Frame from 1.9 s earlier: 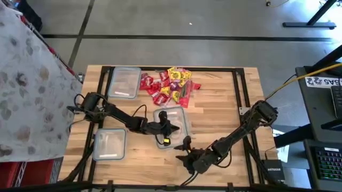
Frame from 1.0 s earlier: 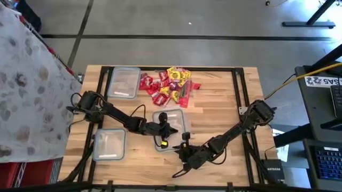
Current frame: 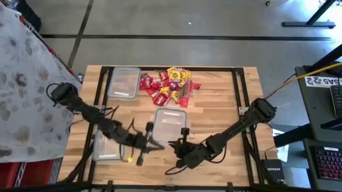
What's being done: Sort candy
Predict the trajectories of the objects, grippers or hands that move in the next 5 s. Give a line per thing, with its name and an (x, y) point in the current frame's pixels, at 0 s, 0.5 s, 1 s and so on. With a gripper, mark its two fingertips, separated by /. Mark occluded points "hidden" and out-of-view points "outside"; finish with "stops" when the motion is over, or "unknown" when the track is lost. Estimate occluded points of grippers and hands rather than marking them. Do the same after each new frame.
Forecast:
clear lid with blue rim: (169, 125) (167, 125) (165, 124) (160, 130) (161, 127) (163, 124) (164, 122) (170, 119) (181, 113) (189, 121) (214, 122)
clear plastic container base: (169, 127) (168, 126) (166, 125) (161, 130) (161, 128) (163, 125) (163, 124) (160, 135) stops
left gripper: (165, 147)/(165, 149) (162, 145)/(162, 147) (159, 143)/(159, 145) (154, 155)/(154, 156) (153, 145)/(153, 146) (154, 142)/(154, 143) (151, 140)/(151, 142) (151, 153)/(151, 155) (150, 156)/(150, 158) (149, 157)/(149, 158) (151, 153)/(151, 154)
right gripper: (168, 144)/(168, 141) (164, 141)/(165, 138) (160, 138)/(162, 135) (159, 143)/(162, 140) (157, 142)/(160, 140) (155, 141)/(159, 139) (157, 142)/(159, 140) (168, 131)/(169, 129) (174, 126)/(176, 125) (184, 132)/(186, 131) (205, 138)/(206, 137)

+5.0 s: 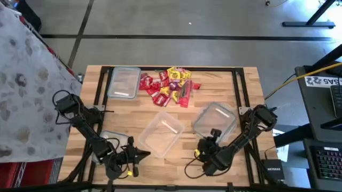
clear plastic container base: (161, 134) (161, 134) (162, 134) (165, 132) (168, 131) stops
left gripper: (151, 153)/(151, 154) (148, 136)/(148, 137) (144, 127)/(144, 128) (145, 125)/(145, 127) (147, 124)/(147, 126) (146, 122)/(146, 123) (144, 119)/(144, 121) (144, 119)/(144, 121) (144, 119)/(144, 121) (144, 118)/(144, 119) (143, 109)/(143, 111)
right gripper: (205, 138)/(206, 137) (202, 137)/(206, 136) (192, 132)/(198, 130) (189, 130)/(194, 129) (185, 128)/(190, 127) (183, 127)/(187, 126) (182, 123)/(185, 121) (176, 113)/(179, 109) (171, 103)/(173, 96) (168, 99)/(169, 91) (172, 101)/(174, 94)

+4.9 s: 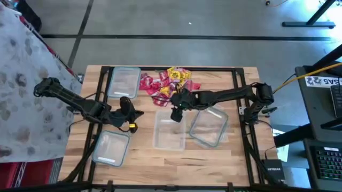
yellow candy packet: (175, 96) (175, 96) hidden hidden (166, 114) (165, 116) (163, 121) stops
left gripper: (144, 112)/(144, 114) (142, 98)/(142, 99) (141, 96)/(141, 97) (142, 96)/(142, 98) (142, 97)/(142, 98) (143, 96)/(143, 98) stops
right gripper: (172, 101)/(174, 94) (172, 98)/(175, 91) (172, 98)/(174, 92) (172, 97)/(172, 94) (168, 108)/(168, 105) (165, 116)/(165, 113) (163, 121)/(164, 117) (163, 115)/(164, 110) (163, 101)/(165, 95) (163, 94)/(165, 87) (163, 93)/(164, 89)

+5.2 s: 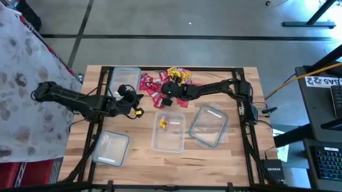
right gripper: (164, 92)/(164, 90) (166, 107)/(166, 105) (169, 122)/(169, 120) (170, 125)/(170, 122) (171, 124)/(171, 121) (171, 124)/(171, 121) (169, 125)/(170, 120) (166, 123)/(167, 117) (168, 115)/(169, 108) (172, 95)/(173, 89) (175, 80)/(177, 73)

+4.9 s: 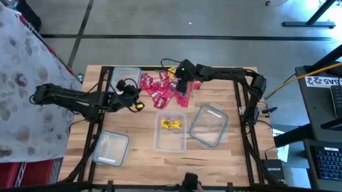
yellow candy packet: (175, 76) (175, 76) hidden hidden hidden hidden hidden (174, 122) stops
purple candy packet: (174, 86) (174, 86) hidden hidden hidden hidden (169, 98) (169, 98) (169, 98) (169, 98) hidden
left gripper: (141, 89)/(141, 91) (143, 92)/(143, 93) (144, 92)/(144, 94) (145, 92)/(145, 93) (145, 93)/(145, 94) (145, 94)/(145, 96) (145, 96)/(145, 97) (142, 90)/(142, 91) (139, 84)/(139, 85) (136, 79)/(136, 81) (137, 79)/(137, 81)
right gripper: (175, 79)/(177, 73) (175, 81)/(176, 74) (175, 82)/(175, 78) (174, 91)/(174, 88) (174, 102)/(174, 98) (174, 113)/(174, 108) (173, 123)/(173, 118) (175, 105)/(175, 99) (177, 90)/(178, 83) (179, 81)/(182, 75) (176, 90)/(179, 85)

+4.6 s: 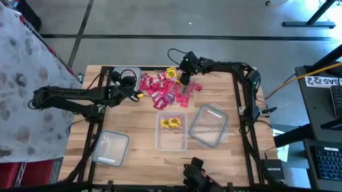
right gripper: (180, 79)/(183, 74) (175, 92)/(178, 88) (171, 106)/(173, 102) (167, 116)/(169, 114) (167, 116)/(169, 114) (165, 115)/(168, 112) (165, 112)/(169, 109) (169, 96)/(172, 91) (172, 79)/(175, 74) (172, 78)/(175, 73) (175, 76)/(179, 71)

